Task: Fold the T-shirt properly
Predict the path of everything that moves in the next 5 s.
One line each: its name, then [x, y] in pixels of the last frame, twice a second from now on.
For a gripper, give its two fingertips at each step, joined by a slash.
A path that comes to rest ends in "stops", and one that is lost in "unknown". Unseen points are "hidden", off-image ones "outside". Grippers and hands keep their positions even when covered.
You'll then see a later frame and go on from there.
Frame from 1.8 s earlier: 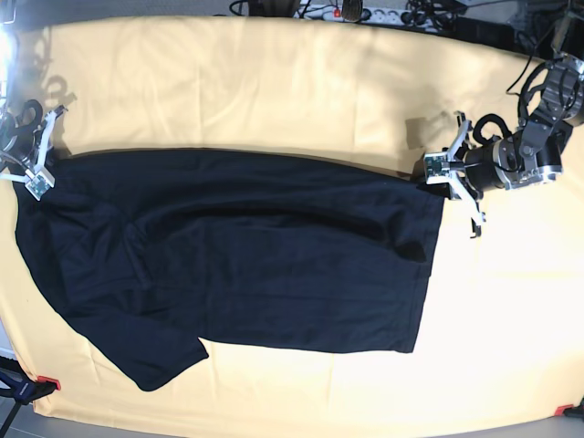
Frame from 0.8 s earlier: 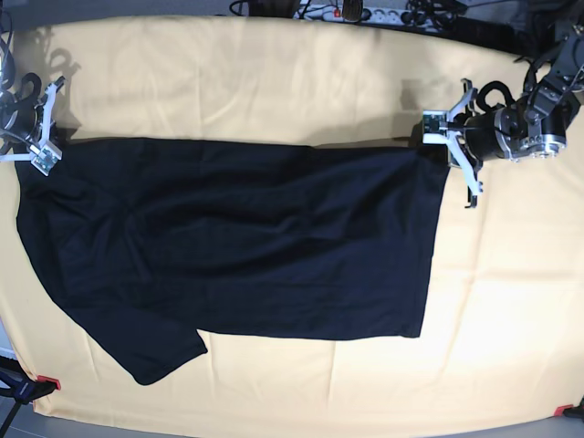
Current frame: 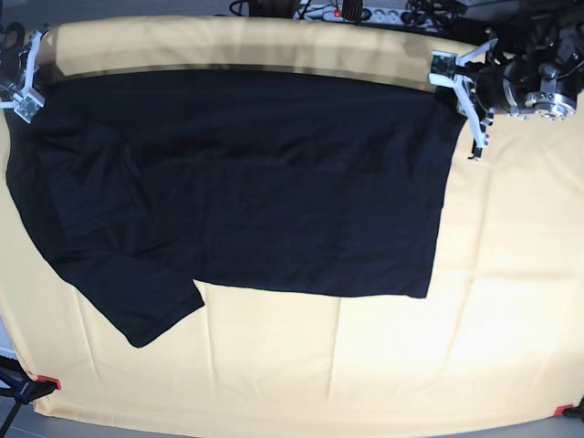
dark navy T-shirt: [222, 189] [224, 174] [224, 171] stops
robot's left gripper: [429, 99]/[430, 97] [437, 76]/[437, 74] [432, 70]/[432, 68] [441, 109]/[442, 77] [464, 236]/[439, 210] [467, 247]/[442, 225] [469, 248]/[444, 226] [473, 262]/[445, 243] [438, 287]/[413, 275] [450, 287]/[424, 280] [429, 279]/[404, 272]
robot's right gripper: [42, 84]/[41, 86] [43, 75]/[42, 77] [41, 73]/[39, 75] [41, 83]/[30, 95] [30, 126]/[16, 136] [26, 92]/[6, 108] outside [2, 174]/outside outside outside [4, 163]/outside

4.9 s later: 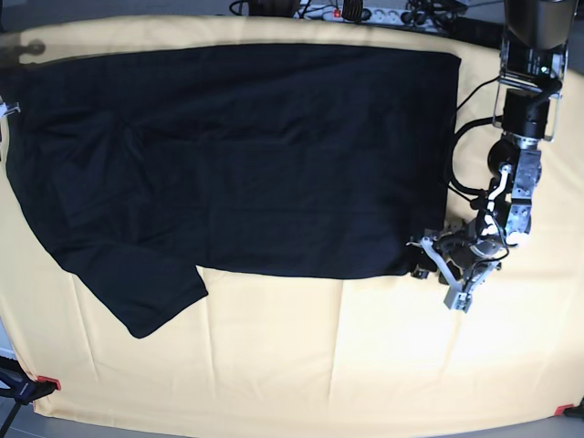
dark navy T-shirt: [224, 168] [224, 168] [224, 168] [224, 168] [224, 168] [224, 168] [223, 166] [222, 162] [220, 144] [219, 136] [218, 126]
robot's left gripper: [436, 281]/[411, 275] [422, 277]/[406, 272] [415, 274]/[413, 274] [414, 274]/[412, 273] [414, 274]/[413, 273] [414, 274]/[412, 273] [411, 274]/[409, 273] [386, 247]/[385, 246] [432, 240]/[430, 238] [447, 210]/[446, 208] [471, 184]/[470, 182]
robot's right gripper: [3, 164]/outside [4, 163]/outside [1, 204]/outside [53, 250]/[28, 248] [63, 290]/[41, 280] [85, 269]/[63, 262] [68, 282]/[67, 281] [60, 241]/[59, 241] [42, 231]/[40, 231] [42, 214]/[41, 215] [36, 200]/[35, 201]

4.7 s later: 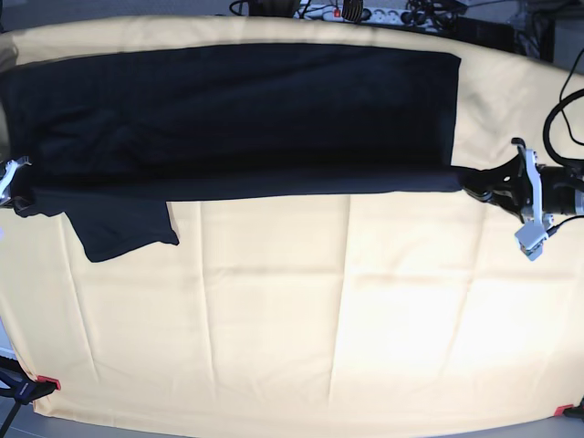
dark navy T-shirt: [218, 129] [217, 125] [217, 123] [217, 122] [217, 122] [217, 122] [217, 122] [222, 119] stops
robot's left gripper: [461, 189]/[460, 187] [466, 152]/[465, 150] [463, 143]/[451, 121] [444, 159]/[429, 137] [442, 159]/[427, 137] [442, 159]/[427, 137] [442, 159]/[427, 137] [442, 160]/[427, 138] [442, 160]/[427, 138] [442, 160]/[427, 138] [449, 160]/[435, 138]
robot's right gripper: [36, 206]/[34, 207] [40, 187]/[39, 187] [53, 182]/[31, 194] [88, 226]/[66, 232] [95, 236]/[73, 236] [99, 237]/[92, 237] [108, 249]/[106, 249] [125, 152]/[123, 153] [123, 96]/[122, 98] [98, 79]/[97, 81] [88, 73]/[73, 95]

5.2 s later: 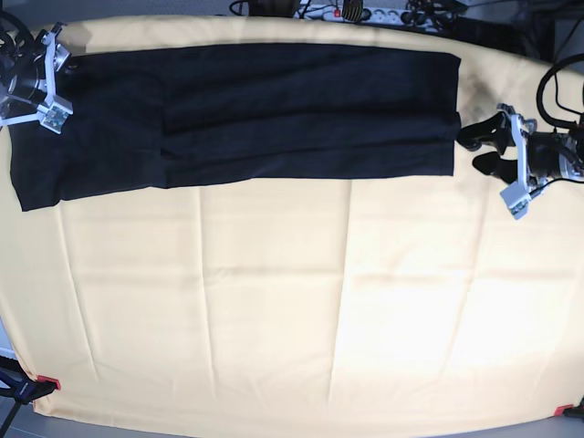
dark navy T-shirt: [225, 118] [225, 118] [225, 118] [225, 120] [225, 120] [225, 120] [236, 122] [263, 130] [316, 136] [303, 136] [281, 133]
robot's left gripper: [465, 162]/[451, 140] [480, 180]/[463, 158] [486, 217]/[465, 203] [493, 157]/[475, 155] [453, 140]/[438, 141] [423, 138]/[409, 137] [415, 146]/[413, 146] [468, 166]/[466, 166] [535, 185]/[533, 184] [498, 182]/[497, 182] [426, 172]/[425, 171]
robot's right gripper: [80, 68]/[59, 100] [87, 123]/[57, 148] [91, 142]/[90, 142] [91, 143]/[91, 144] [91, 145]/[90, 145] [91, 145]/[90, 145] [88, 150]/[87, 150] [54, 179]/[48, 181] [56, 173]/[51, 174] [61, 172]/[56, 173] [62, 171]/[57, 172]

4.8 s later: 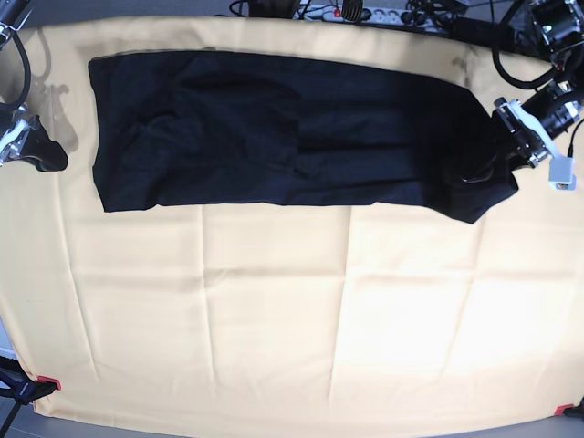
dark navy T-shirt: [294, 134] [263, 131] [254, 130] stops
robot's left gripper: [465, 181]/[464, 180] [378, 174]/[376, 172] [345, 180]/[334, 160] [404, 191]/[394, 179] [432, 159]/[419, 148] [330, 109]/[321, 94] [344, 127]/[332, 108] [369, 146]/[354, 132] [378, 144]/[363, 133] stops
robot's right gripper: [62, 171]/[57, 172] [62, 171]/[57, 172] [62, 171]/[57, 172] [63, 171]/[58, 172] [69, 169]/[64, 170] [68, 169]/[64, 169] [68, 168]/[64, 169] [68, 169]/[63, 170] [87, 146]/[68, 147] [121, 150]/[99, 152] [138, 120]/[121, 123]

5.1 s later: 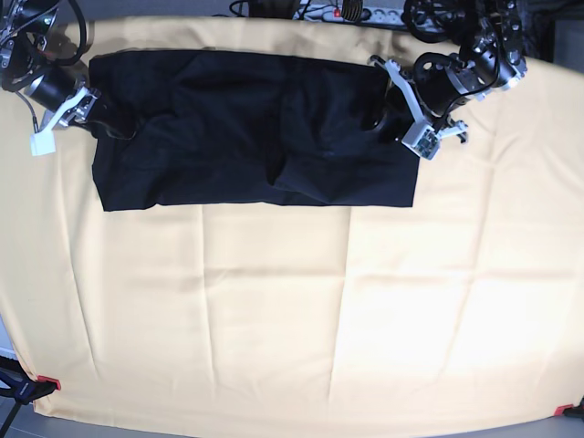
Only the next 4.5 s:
dark navy T-shirt: [255, 130] [255, 129] [252, 127] [188, 133] [191, 139] [237, 137] [269, 134] [266, 135] [270, 130] [271, 129]
robot's left gripper: [377, 144]/[362, 133] [376, 144]/[360, 133] [403, 167]/[386, 157] [429, 173]/[412, 164] [429, 173]/[412, 164] [429, 173]/[411, 164] [429, 173]/[411, 164] [431, 173]/[414, 164] [458, 178]/[440, 169] [398, 149]/[398, 148]
robot's right gripper: [141, 119]/[125, 121] [150, 118]/[147, 119] [142, 124]/[140, 125] [71, 147]/[68, 148] [98, 165]/[94, 168] [199, 134]/[196, 138] [273, 109]/[271, 114] [320, 86]/[300, 131] [266, 126]/[237, 169] [238, 201]/[237, 203]

